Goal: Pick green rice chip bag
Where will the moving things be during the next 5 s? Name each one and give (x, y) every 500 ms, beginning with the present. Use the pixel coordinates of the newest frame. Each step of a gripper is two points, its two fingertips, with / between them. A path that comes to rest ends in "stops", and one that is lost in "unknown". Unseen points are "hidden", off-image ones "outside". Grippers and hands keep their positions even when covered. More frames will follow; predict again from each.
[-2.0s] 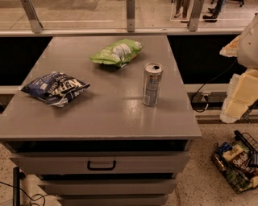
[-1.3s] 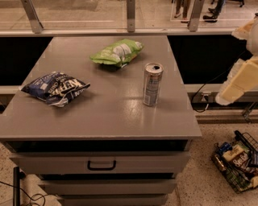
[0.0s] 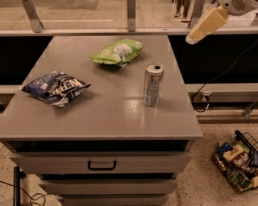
robot gripper: (189, 41)/(209, 0) (178, 40)/(198, 0) (167, 39)/(188, 0) (153, 47)/(176, 1) (141, 51)/(165, 5) (132, 52)/(154, 5) (128, 54)/(144, 5) (128, 57)/(134, 5) (131, 60)/(125, 8) (132, 64)/(119, 11) (127, 70)/(112, 18)

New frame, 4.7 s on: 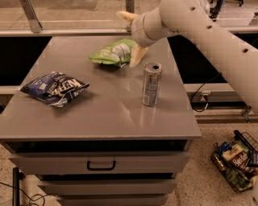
green rice chip bag: (117, 53) (117, 53) (117, 53) (116, 52) (115, 51) (115, 50) (115, 49) (120, 44) (128, 35) (130, 22) (128, 14)
robot gripper: (132, 66)/(117, 13) (125, 70)/(110, 19) (120, 73)/(105, 22) (116, 68)/(105, 31) (112, 64)/(105, 41) (110, 60)/(105, 47) (110, 58)/(107, 47) (114, 47)/(112, 37) (121, 31)/(119, 22) (123, 14)/(121, 6) (123, 4)/(121, 0)

